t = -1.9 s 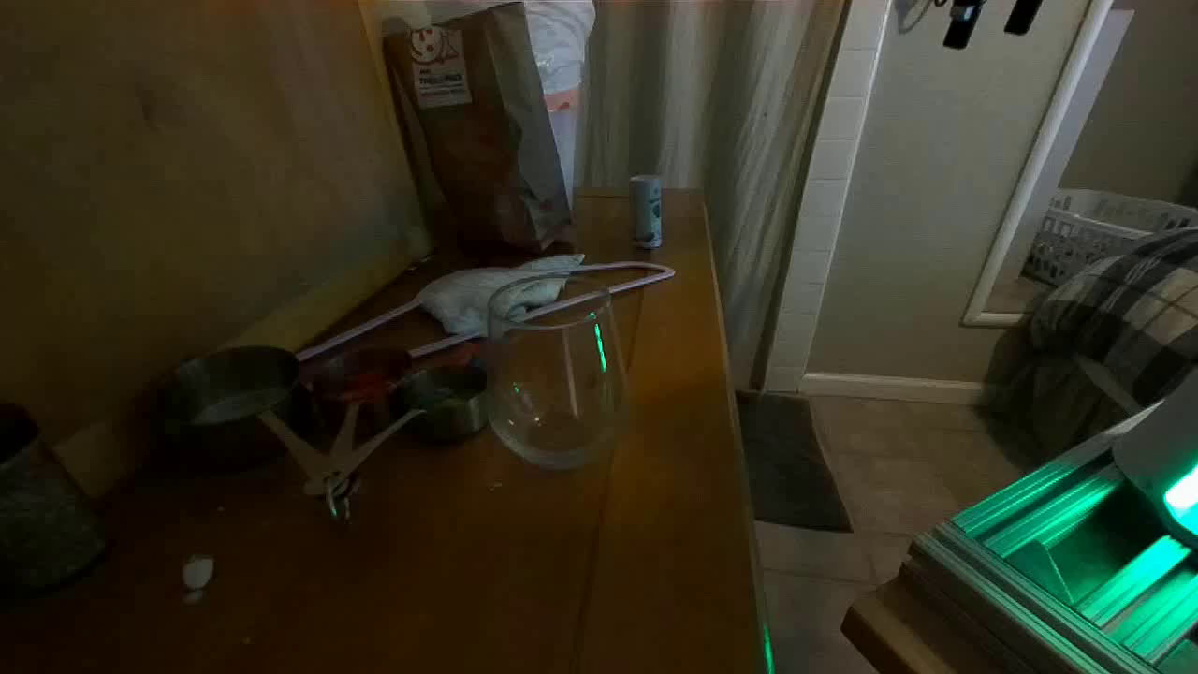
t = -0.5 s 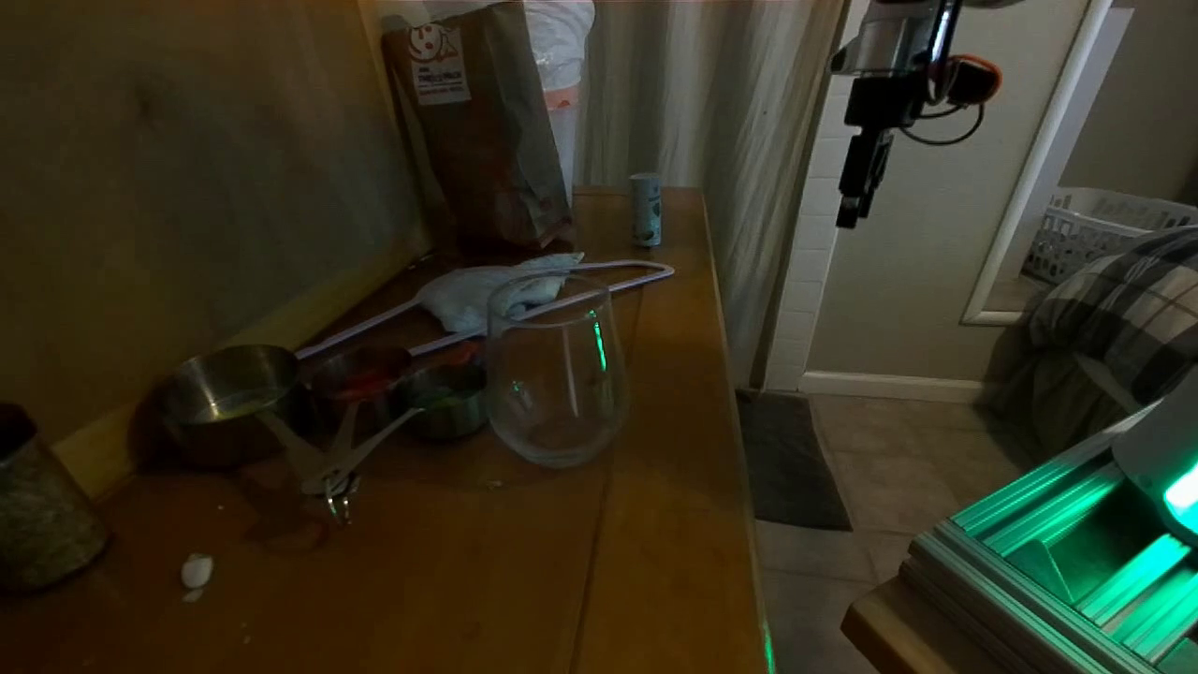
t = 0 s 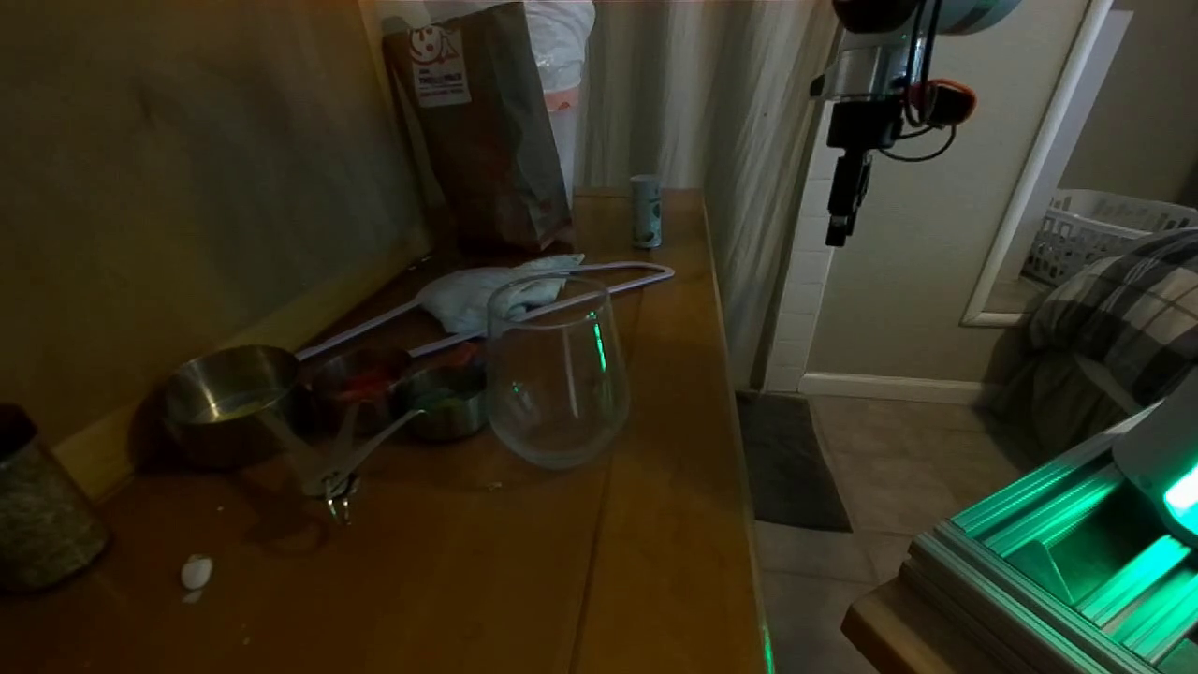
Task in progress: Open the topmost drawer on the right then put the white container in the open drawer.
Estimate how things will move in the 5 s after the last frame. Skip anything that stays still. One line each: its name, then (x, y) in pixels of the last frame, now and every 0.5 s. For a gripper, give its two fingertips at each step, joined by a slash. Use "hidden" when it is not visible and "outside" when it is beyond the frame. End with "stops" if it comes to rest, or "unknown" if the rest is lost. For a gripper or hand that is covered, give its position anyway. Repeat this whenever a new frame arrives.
gripper: (842, 235)/(834, 245) (774, 270)/(784, 287) (745, 282)/(754, 300) (753, 283)/(761, 301) (762, 308)/(772, 327) (738, 340)/(749, 360) (731, 356)/(743, 377) (717, 354)/(727, 374) (705, 359)/(713, 379) (699, 369)/(702, 379) (700, 368)/(703, 379)

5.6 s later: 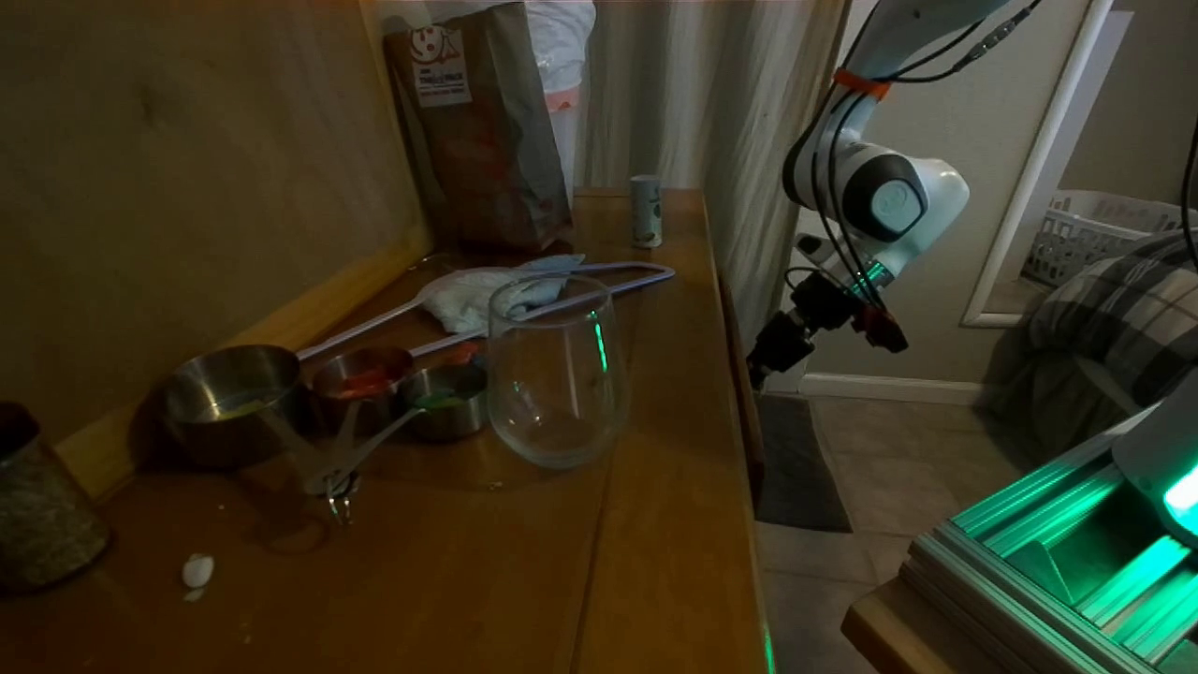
wooden drawer: (708, 393) (757, 405) stops
gripper: (746, 372)/(751, 383) (791, 376)/(796, 387) (802, 374)/(807, 387) (829, 334)/(839, 358) (845, 279)/(858, 312) (846, 273)/(860, 308) (808, 250)/(826, 285) (744, 171)/(759, 205) (703, 119)/(705, 144) (674, 143)/(672, 157) (661, 172)/(659, 183)

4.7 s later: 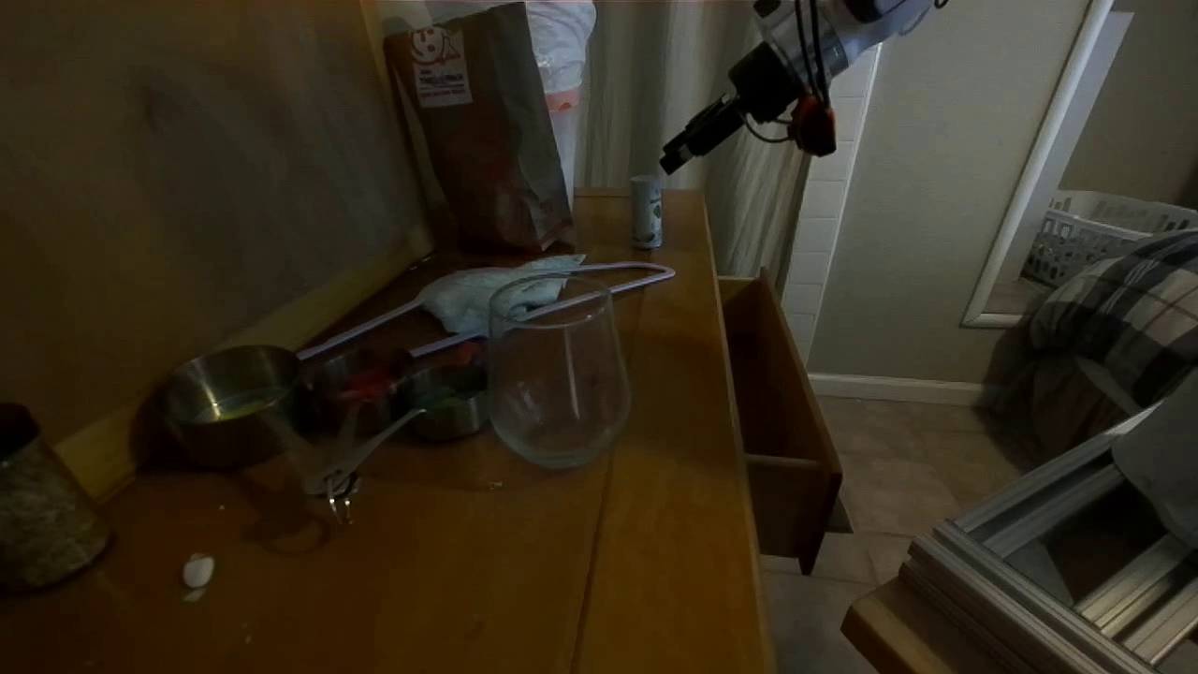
small white cylindrical container: (646, 212) (646, 212) (646, 212) (646, 212) (648, 209) (663, 193) (708, 178) (748, 186) (762, 206) (776, 227) (768, 248)
gripper: (668, 155)/(666, 168) (657, 175)/(655, 185) (645, 177)/(643, 184) (647, 178)/(645, 185) (646, 180)/(644, 185) (659, 162)/(657, 167) (705, 134)/(705, 140) (754, 148)/(758, 156) (756, 151)/(759, 158) (784, 189)/(791, 195) (773, 224)/(782, 232)

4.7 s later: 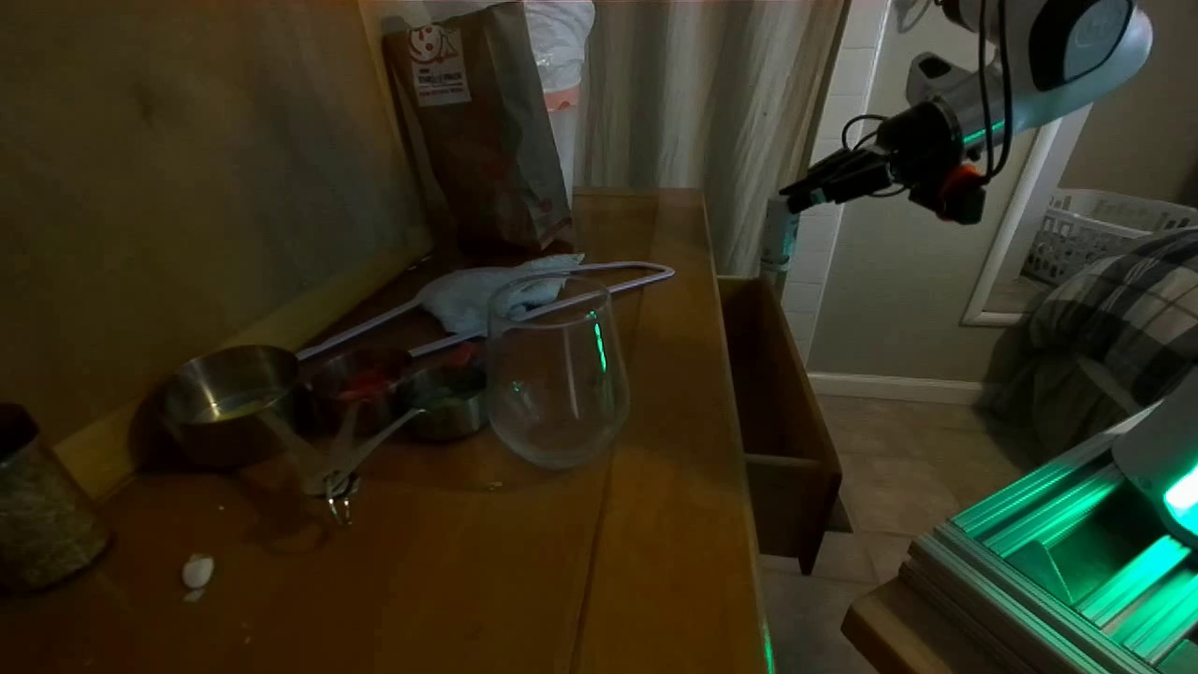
small white cylindrical container: (781, 234) (761, 256) (743, 278) (727, 303) (718, 318) (712, 334) (713, 343) stops
gripper: (784, 203)/(792, 210) (765, 225)/(773, 233) (746, 252)/(754, 260) (728, 279)/(736, 287) (718, 295)/(726, 303) (711, 305)/(718, 314) (710, 313)/(721, 325) (712, 305)/(731, 323) (719, 277)/(739, 296) (763, 256)/(785, 277) (802, 242)/(823, 267)

